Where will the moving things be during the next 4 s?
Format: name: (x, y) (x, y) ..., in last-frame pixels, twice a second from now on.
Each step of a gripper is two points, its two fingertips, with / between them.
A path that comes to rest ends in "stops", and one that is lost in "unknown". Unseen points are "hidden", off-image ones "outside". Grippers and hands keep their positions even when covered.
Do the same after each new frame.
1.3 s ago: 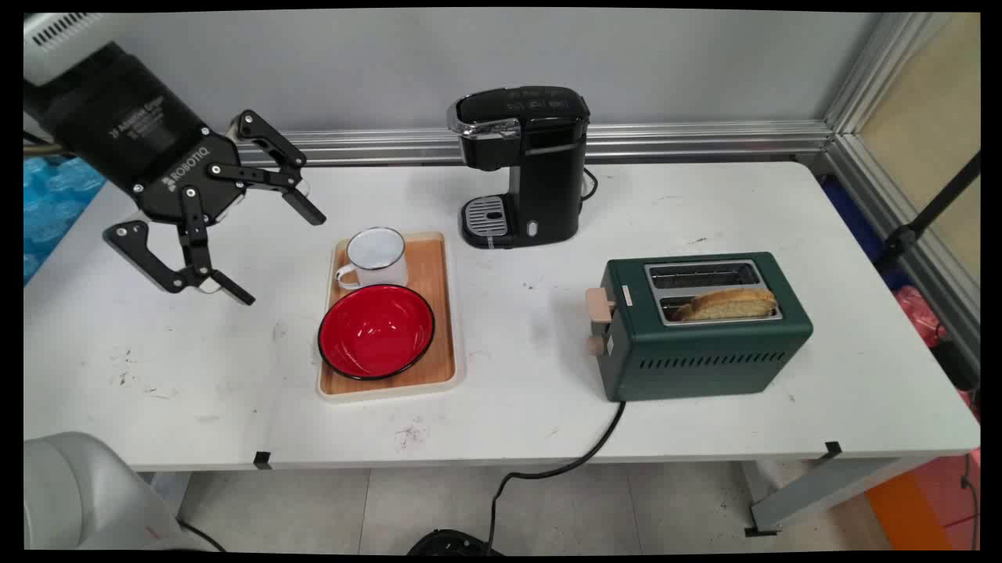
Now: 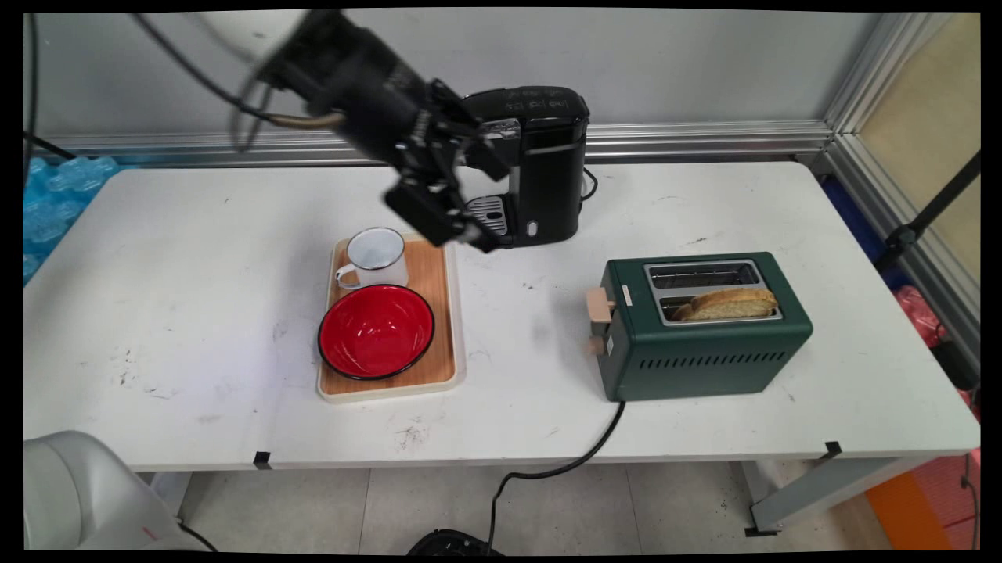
beige toaster lever: (598, 305) (598, 305) (598, 305) (598, 305) (598, 305) (598, 306) (597, 311) (596, 319) (595, 325)
robot gripper: (490, 244)/(503, 172) (544, 255)/(549, 211) (576, 260)/(579, 241) (583, 266)/(585, 258) (586, 277)/(587, 271) (589, 289)/(591, 282) (592, 301)/(594, 295) (593, 314)/(595, 307) (594, 320)/(596, 314)

